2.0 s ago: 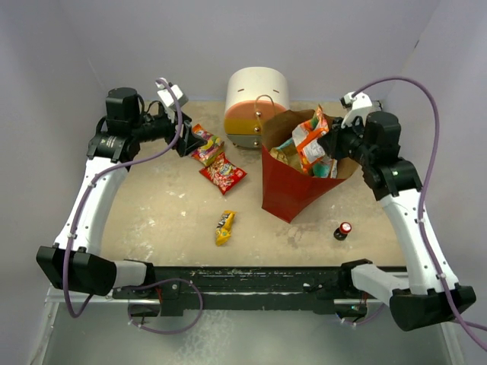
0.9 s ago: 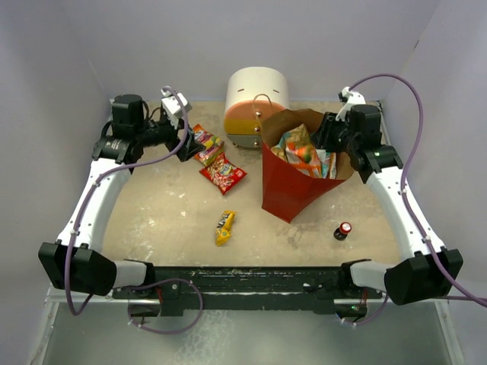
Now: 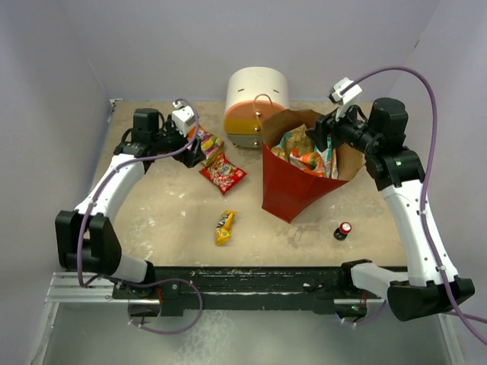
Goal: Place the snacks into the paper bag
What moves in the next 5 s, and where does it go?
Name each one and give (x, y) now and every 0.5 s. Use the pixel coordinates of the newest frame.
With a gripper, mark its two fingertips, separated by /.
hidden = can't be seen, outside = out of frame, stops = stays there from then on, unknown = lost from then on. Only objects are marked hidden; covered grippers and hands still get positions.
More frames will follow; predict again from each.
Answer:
red snack packet: (223, 173) (223, 173) (223, 173) (229, 173) (237, 171) (233, 173) (226, 176) (222, 182) (223, 188) stops
robot's left gripper: (189, 142)/(206, 156) (197, 170)/(212, 176) (201, 169)/(215, 174) (208, 170)/(216, 174) (217, 174)/(220, 176) (219, 176)/(219, 176) (211, 172)/(211, 172) (208, 175)/(208, 175) (211, 178)/(215, 186) (213, 174)/(223, 186) (218, 178)/(224, 184)
robot's right gripper: (307, 130)/(324, 117) (305, 137)/(321, 121) (303, 144)/(319, 127) (304, 147)/(320, 130) (305, 148)/(320, 131) (305, 147)/(320, 130) (303, 147)/(318, 130) (298, 143)/(310, 128) (298, 144)/(310, 129) stops

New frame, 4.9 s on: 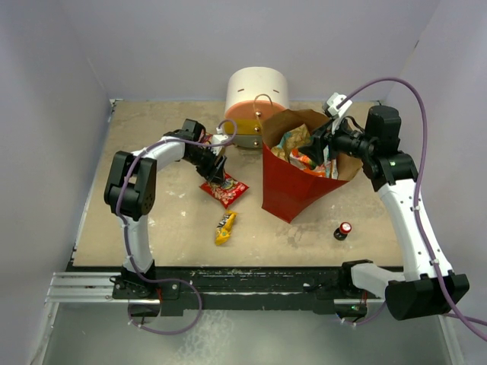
red snack packet: (224, 189) (223, 188) (221, 185) (222, 161) (235, 133) (267, 112) (298, 121) (296, 139) (291, 143) stops
robot's left gripper: (218, 178)/(224, 184) (220, 180)/(221, 181) (218, 177)/(218, 177) (215, 151)/(215, 151) (222, 122)/(222, 122) (255, 99)/(255, 99) (290, 108)/(290, 108) (294, 117)/(301, 128) (261, 100)/(276, 125) (171, 112)/(191, 125) (166, 129)/(183, 135)
robot's right gripper: (299, 147)/(312, 132) (299, 149)/(312, 134) (299, 149)/(312, 134) (300, 148)/(313, 132) (311, 140)/(332, 122) (326, 134)/(352, 117) (333, 130)/(362, 117) (336, 128)/(366, 116) (336, 127)/(365, 115) (330, 130)/(357, 116) (329, 134)/(355, 119)

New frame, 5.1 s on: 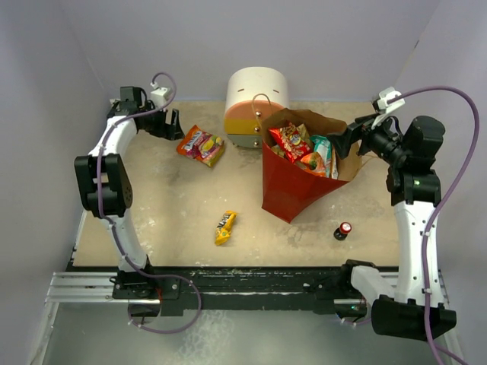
Fox's fruit candy bag: (201, 145) (201, 145) (201, 145) (204, 146) (203, 145) (188, 145) (215, 161) (225, 168) (234, 176) (252, 167) (276, 145)
robot's left gripper: (168, 131)/(184, 136) (173, 142)/(187, 144) (179, 147)/(189, 148) (185, 151)/(191, 151) (190, 151)/(190, 151) (182, 136)/(182, 136) (199, 151)/(199, 151) (216, 161)/(216, 161) (232, 165)/(232, 165) (238, 160)/(238, 160) (230, 137)/(230, 163)
robot's right gripper: (329, 134)/(355, 119) (328, 134)/(355, 119) (328, 135)/(354, 120) (328, 135)/(354, 120) (329, 135)/(355, 120) (325, 132)/(346, 118) (295, 133)/(308, 112) (270, 151)/(274, 125) (255, 171)/(254, 146) (252, 167)/(252, 165) (262, 158)/(262, 158)

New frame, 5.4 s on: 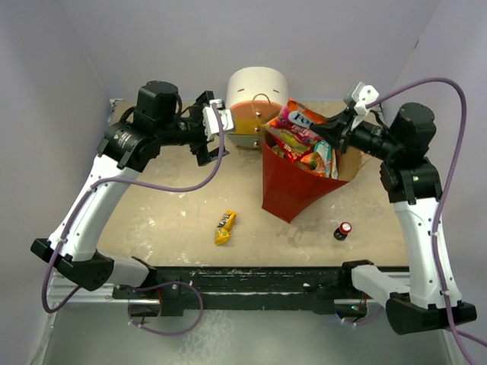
Fox's fruit candy bag: (297, 125) (317, 128) (311, 141) (315, 141) (318, 142) (316, 143) (311, 145) (310, 153) (310, 156) (312, 161) (313, 161)
robot's left gripper: (221, 117)/(229, 151) (218, 117)/(228, 149) (219, 121)/(228, 152) (219, 123)/(229, 154) (219, 123)/(228, 154) (219, 123)/(228, 154) (220, 124)/(229, 154) (220, 127)/(229, 157) (219, 137)/(228, 166) (218, 178)/(224, 203) (225, 197)/(229, 218)
robot's right gripper: (311, 124)/(311, 124) (326, 127)/(326, 127) (319, 139)/(322, 138) (320, 134)/(334, 131) (327, 134)/(327, 134) (339, 121)/(339, 121) (317, 132)/(317, 132) (309, 144)/(310, 143) (309, 150)/(319, 144) (317, 142)/(340, 131) (332, 136)/(358, 126)

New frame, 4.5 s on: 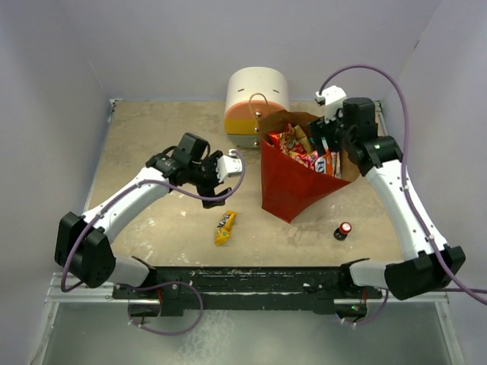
yellow M&M's packet: (224, 227) (224, 227) (224, 227) (228, 225) (232, 208) (248, 155) (286, 108) (293, 140) (290, 146) stops
robot's left gripper: (219, 178)/(224, 203) (225, 197)/(229, 218) (233, 211)/(235, 222) (236, 213)/(236, 214) (240, 199)/(240, 199) (255, 138)/(255, 138) (289, 91)/(289, 91) (298, 119)/(300, 122) (279, 103)/(291, 127) (203, 104)/(225, 127) (129, 111)/(165, 123)
robot's right gripper: (317, 142)/(341, 130) (332, 136)/(357, 126) (335, 135)/(361, 125) (335, 136)/(360, 126) (337, 136)/(363, 126) (340, 136)/(366, 126) (345, 137)/(371, 128) (343, 139)/(369, 130) (341, 138)/(366, 129) (341, 131)/(371, 119) (349, 123)/(383, 115)

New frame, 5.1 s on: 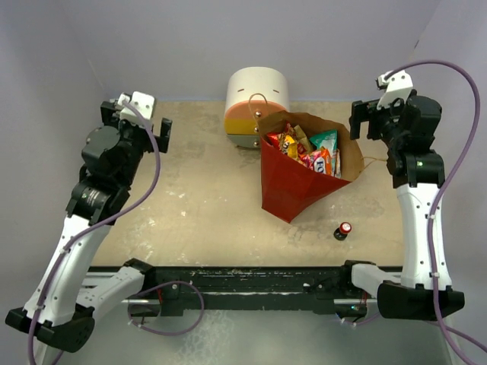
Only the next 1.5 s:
robot's left gripper: (129, 111)/(165, 121) (135, 109)/(169, 118) (118, 117)/(154, 123) (126, 120)/(161, 127)
robot's right gripper: (351, 118)/(386, 111) (345, 120)/(377, 114) (361, 120)/(398, 114) (359, 124)/(395, 118)

